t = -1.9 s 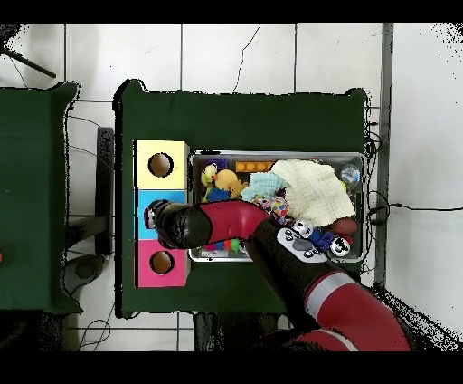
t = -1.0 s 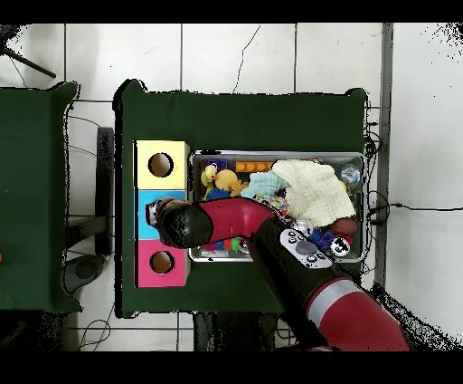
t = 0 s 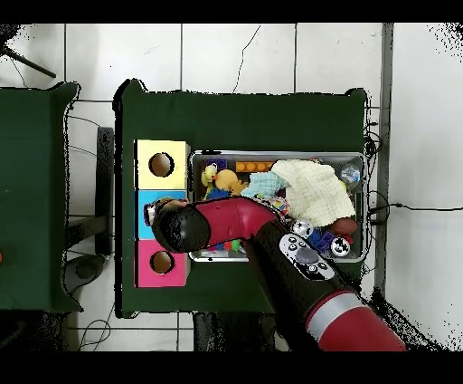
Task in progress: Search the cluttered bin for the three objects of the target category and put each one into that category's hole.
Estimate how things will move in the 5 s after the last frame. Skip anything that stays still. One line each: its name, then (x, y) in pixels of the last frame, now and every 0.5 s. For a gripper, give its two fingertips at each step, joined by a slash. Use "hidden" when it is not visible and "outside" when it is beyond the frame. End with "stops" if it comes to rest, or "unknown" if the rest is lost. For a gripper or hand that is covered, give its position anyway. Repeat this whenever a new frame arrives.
gripper: (153, 207)/(167, 204) (156, 210)/(171, 207) (185, 214)/(200, 212) (205, 222)/(221, 220) (223, 224)/(239, 220) (245, 230)/(261, 227) (260, 236)/(276, 232) (260, 240)/(274, 236) (249, 240)/(262, 236) (242, 241)/(255, 236) (248, 240)/(261, 235)

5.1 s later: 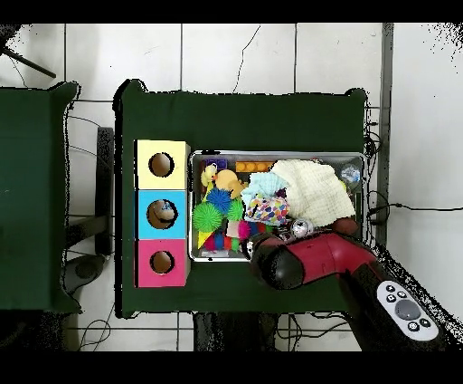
colourful dotted crumpled paper: (268, 210) (268, 210) (268, 210) (269, 208) (271, 206) (274, 201) (274, 201) (272, 206) stops
gripper: (250, 239)/(263, 235) (259, 236)/(272, 232) (258, 233)/(271, 229) (252, 232)/(264, 227) (255, 229)/(267, 224) (265, 225)/(278, 220) (268, 225)/(281, 221) (257, 230)/(270, 225) (253, 237)/(265, 232) (260, 239)/(273, 235) (264, 243)/(277, 239)

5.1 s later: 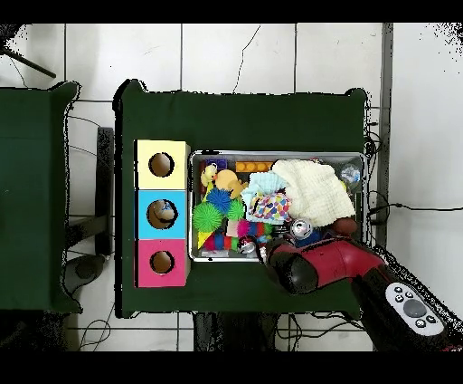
small globe ball: hidden (263, 244) (263, 244) (263, 244) (264, 246) (268, 242) (270, 235) (259, 233) (227, 234) (205, 236) (196, 236)
gripper: (263, 243)/(275, 238) (259, 242)/(271, 238) (263, 240)/(267, 238) (263, 239)/(267, 238) (266, 248)/(270, 246) (272, 245)/(277, 244) (270, 236)/(275, 235) (261, 232)/(266, 231) (225, 234)/(230, 232) (199, 235)/(203, 232) (193, 239)/(207, 232)

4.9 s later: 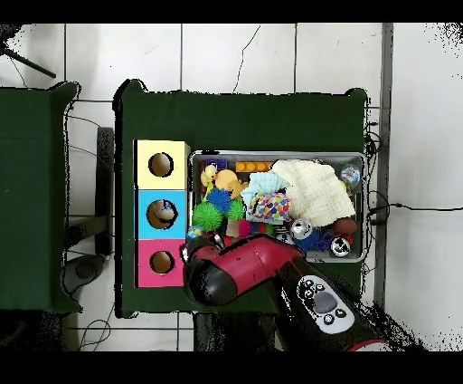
small globe ball: (196, 236) hidden hidden hidden (227, 247) stops
gripper: (194, 236)/(200, 233) (196, 240)/(210, 234) (203, 238)/(217, 233) (231, 234)/(245, 230) (245, 236)/(259, 233) (245, 232)/(259, 230) (254, 230)/(268, 228) (271, 221)/(284, 219) (283, 201)/(298, 199) (289, 184)/(304, 182) (281, 176)/(296, 173)

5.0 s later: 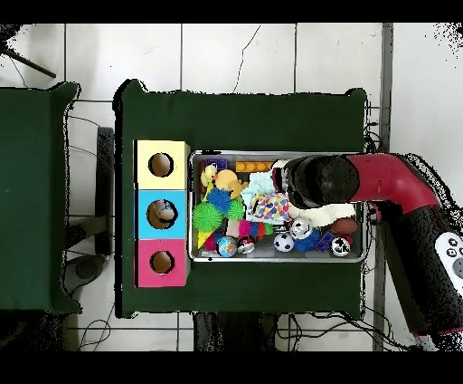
gripper: (280, 175)/(295, 173) (286, 174)/(301, 173) (295, 163)/(310, 162) (290, 166)/(304, 166) (286, 169)/(299, 168) (288, 166)/(301, 165) (284, 170)/(297, 169) (280, 183)/(294, 181) (281, 189)/(286, 188) (281, 189)/(281, 189) (284, 192)/(284, 192)

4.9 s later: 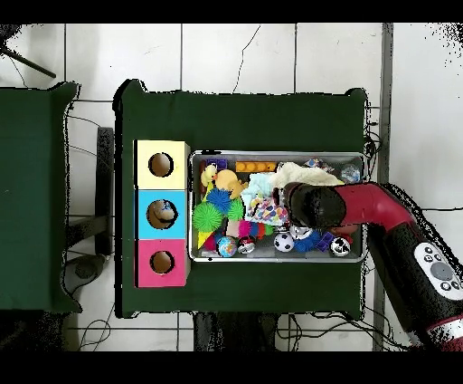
cream cloth: (308, 193) (298, 200) (279, 207) (258, 213) (236, 220) (222, 225) (224, 226) (220, 227) (218, 228) stops
light blue cloth: (263, 193) (261, 194) (255, 193) (245, 196) (226, 203) (214, 211) stops
colourful dotted crumpled paper: (269, 212) (261, 224) hidden hidden hidden (243, 241) (244, 241) (240, 239) stops
gripper: (283, 191)/(283, 191) (285, 197)/(285, 197) (267, 203)/(267, 203) (238, 227)/(238, 227) (207, 244)/(207, 244) (200, 253)/(200, 253) (213, 256)/(213, 256) (210, 260)/(225, 259) (211, 260)/(226, 259) (234, 251)/(250, 251) (258, 233)/(274, 233)

